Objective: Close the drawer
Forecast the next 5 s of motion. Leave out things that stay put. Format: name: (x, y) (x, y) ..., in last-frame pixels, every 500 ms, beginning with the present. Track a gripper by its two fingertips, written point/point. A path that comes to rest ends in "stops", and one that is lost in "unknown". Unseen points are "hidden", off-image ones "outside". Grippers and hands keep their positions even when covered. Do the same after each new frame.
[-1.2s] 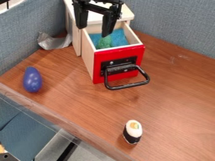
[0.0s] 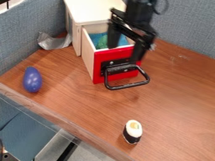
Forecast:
red-fronted wooden drawer: (113, 53) (113, 53) (113, 53) (113, 53) (113, 53) (113, 53) (113, 53) (111, 50) (109, 46) (106, 41) (104, 38)
toy sushi roll: (133, 132) (133, 132) (133, 132) (133, 132) (133, 132) (134, 134) (142, 135) (148, 137) (149, 141) stops
black robot gripper: (112, 47)/(133, 63) (125, 75)/(141, 94) (121, 94)/(135, 116) (122, 97)/(134, 119) (123, 100)/(136, 121) (127, 101)/(138, 122) (132, 100)/(141, 120) (131, 97)/(140, 115) (126, 91)/(135, 109) (114, 78)/(125, 95) (111, 73)/(122, 90)

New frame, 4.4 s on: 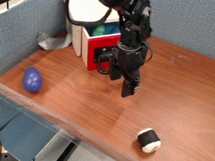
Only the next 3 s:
red-fronted wooden drawer: (106, 41) (104, 39) (103, 36) (102, 34) (101, 33) (100, 32) (100, 31)
black robot gripper: (115, 79)/(126, 96) (111, 74)/(122, 91) (108, 69)/(119, 85) (105, 64)/(116, 79) (102, 59)/(113, 74) (99, 54)/(111, 68) (96, 49)/(109, 62)

